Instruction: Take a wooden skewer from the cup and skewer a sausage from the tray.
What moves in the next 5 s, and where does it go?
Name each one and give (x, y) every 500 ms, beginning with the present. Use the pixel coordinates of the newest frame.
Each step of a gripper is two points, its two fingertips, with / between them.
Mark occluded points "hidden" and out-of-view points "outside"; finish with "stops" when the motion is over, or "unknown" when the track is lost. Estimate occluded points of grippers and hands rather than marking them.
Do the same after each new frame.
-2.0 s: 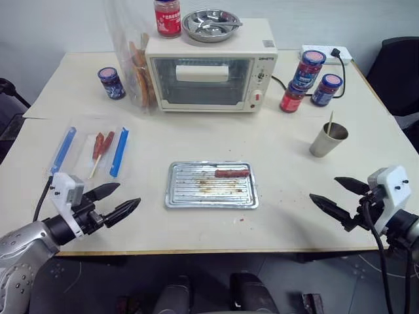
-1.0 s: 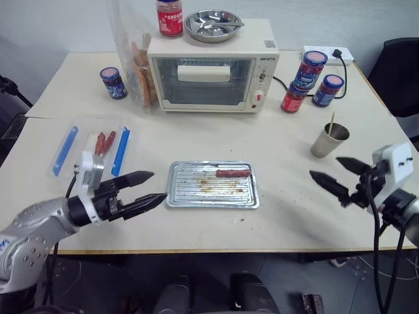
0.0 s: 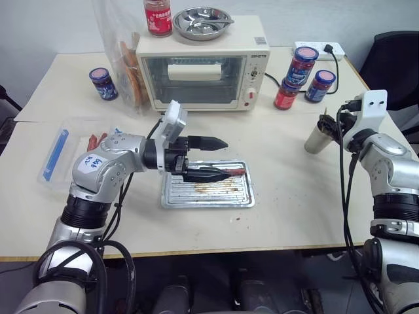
wooden skewer: (324, 128) (325, 128) (327, 123) (325, 126) (324, 128) (325, 122) (257, 117) (245, 118) (242, 117) (239, 112) (235, 107)
left gripper: (228, 145)/(232, 175) (230, 145)/(235, 174) (211, 140)/(220, 166) (208, 138)/(218, 164) (210, 136)/(220, 163) (208, 135)/(217, 162) (208, 132)/(222, 156) (223, 116)/(237, 131) (234, 114)/(248, 126) (227, 113)/(238, 121) (221, 114)/(226, 118)
right gripper: (319, 116)/(331, 114) (321, 113)/(326, 111) (326, 99)/(330, 97) (322, 107)/(332, 106) (322, 113)/(328, 111) (329, 96)/(333, 94) (269, 90)/(273, 88) (259, 99)/(262, 97) (258, 98)/(261, 96) (259, 94)/(264, 92) (259, 92)/(266, 89)

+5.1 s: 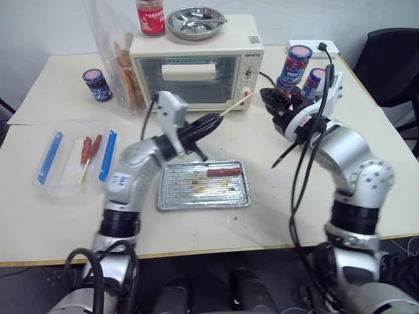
wooden skewer: (234, 106) (203, 132) (182, 156) (173, 163) (173, 159) (176, 160) (186, 169) (195, 177) (200, 180) stops
red sausage: (225, 172) (226, 172) (227, 173) (227, 175) (227, 177) (230, 178) (236, 179) (242, 181) stops
left gripper: (220, 114)/(223, 118) (186, 137)/(189, 142) (165, 158)/(167, 162) (156, 164)/(158, 168) (156, 160)/(158, 164) (160, 160)/(161, 166) (168, 167)/(168, 173) (176, 174)/(176, 180) (180, 176)/(180, 182) stops
right gripper: (259, 91)/(266, 88) (252, 122)/(259, 113) (235, 164)/(239, 150) (225, 183)/(228, 169) (225, 182)/(227, 173) (229, 182)/(231, 173) (238, 184)/(239, 174) (247, 185)/(247, 175) stops

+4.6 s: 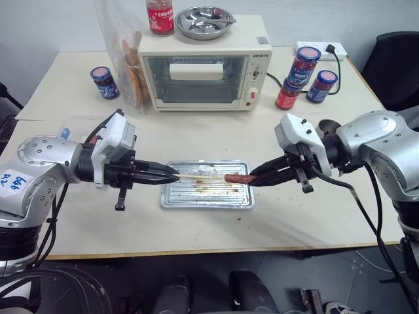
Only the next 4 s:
wooden skewer: (199, 177) (199, 177) (199, 176) (201, 176) (209, 176) (190, 167) (170, 158) (91, 151) (89, 163)
red sausage: (243, 179) (242, 179) (242, 179) (241, 179) (237, 178) (214, 164) (191, 149) (101, 138) (98, 143)
left gripper: (180, 173)/(180, 179) (180, 173)/(180, 179) (180, 172)/(180, 178) (182, 172)/(182, 178) (191, 172)/(191, 178) (171, 167)/(172, 173) (151, 163)/(154, 167) (84, 161)/(87, 163) (59, 162)/(73, 164)
right gripper: (248, 184)/(249, 175) (248, 184)/(248, 175) (247, 184)/(248, 174) (247, 184)/(247, 174) (242, 183)/(244, 173) (236, 173)/(237, 154) (229, 164)/(230, 135) (214, 152)/(220, 120) (224, 156)/(231, 126)

